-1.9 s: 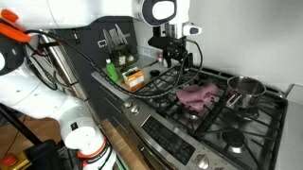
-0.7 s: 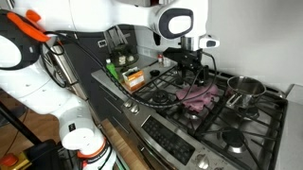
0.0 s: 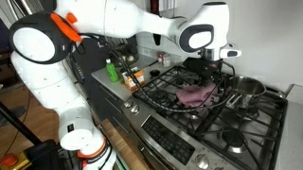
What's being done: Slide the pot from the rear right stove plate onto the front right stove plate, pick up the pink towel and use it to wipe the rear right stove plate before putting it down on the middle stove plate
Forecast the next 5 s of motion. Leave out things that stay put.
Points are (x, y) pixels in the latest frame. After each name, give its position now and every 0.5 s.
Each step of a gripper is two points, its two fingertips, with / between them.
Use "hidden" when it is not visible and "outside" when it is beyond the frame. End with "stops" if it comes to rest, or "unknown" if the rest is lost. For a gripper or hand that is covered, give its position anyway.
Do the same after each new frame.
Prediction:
steel pot: (245, 92) (245, 92) (245, 92) (245, 92) (245, 92) (245, 92) (246, 93) (246, 96) (246, 100) (245, 104) (244, 110)
gripper: (220, 93)/(204, 85) (220, 93)/(205, 85) (238, 93)/(223, 84) (247, 96)/(234, 85) (254, 101)/(243, 89) (253, 105)/(245, 93) (255, 108)/(252, 103) (257, 110)/(257, 110) (258, 114)/(257, 113) (254, 119)/(254, 118) (252, 128)/(251, 128)

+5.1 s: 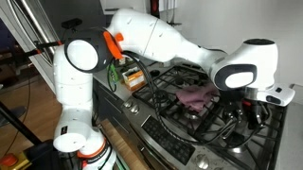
steel pot: (244, 111) (245, 116) (245, 119) stops
pink towel: (196, 96) (196, 96) (196, 96) (196, 96) (196, 96) (196, 96) (196, 96) (196, 96) (197, 96) (197, 97) (203, 94)
gripper: (252, 130)/(252, 129) (252, 136)/(251, 135) (246, 147)/(243, 140) (254, 148)/(242, 131) (257, 119)/(242, 106) (234, 85)/(220, 78) (209, 87)/(198, 79) (208, 88)/(198, 79) (205, 94)/(196, 86) (203, 97)/(199, 93) (208, 91)/(206, 90)

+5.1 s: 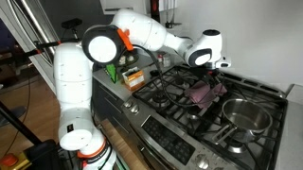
pink towel: (205, 94) (220, 88) (236, 87) (259, 90) (268, 95) (258, 96) (249, 93) (243, 91) (241, 90) (240, 90) (237, 89)
gripper: (212, 88)/(210, 87) (230, 78)/(228, 76) (235, 78)/(233, 77) (259, 83)/(257, 81) (262, 90)/(261, 89) (247, 92)/(246, 91) (239, 87)/(238, 85) (248, 84)/(247, 82) (256, 87)/(254, 85) (237, 88)/(236, 87) (228, 79)/(228, 77)

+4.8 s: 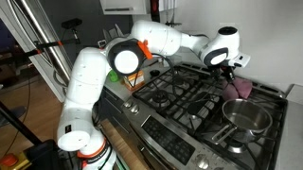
pink towel: (237, 89) (239, 90) (265, 93) (279, 94) (263, 97) (246, 92) (243, 92) (253, 90) (274, 89) (271, 92) (252, 93)
gripper: (229, 82)/(228, 81) (236, 81)/(235, 79) (261, 85)/(260, 84) (277, 87)/(275, 85) (253, 90)/(252, 88) (235, 86)/(235, 85) (229, 83)/(228, 82) (255, 83)/(254, 81) (277, 76)/(275, 74) (267, 85)/(266, 83) (243, 87)/(243, 85)

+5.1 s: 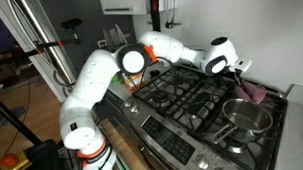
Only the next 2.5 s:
pink towel: (250, 93) (229, 90) (206, 87) (207, 92) stops
gripper: (241, 87)/(241, 85) (223, 83)/(223, 81) (205, 80)/(205, 78) (218, 77)/(216, 70) (241, 70)/(235, 62) (257, 79)/(256, 70)

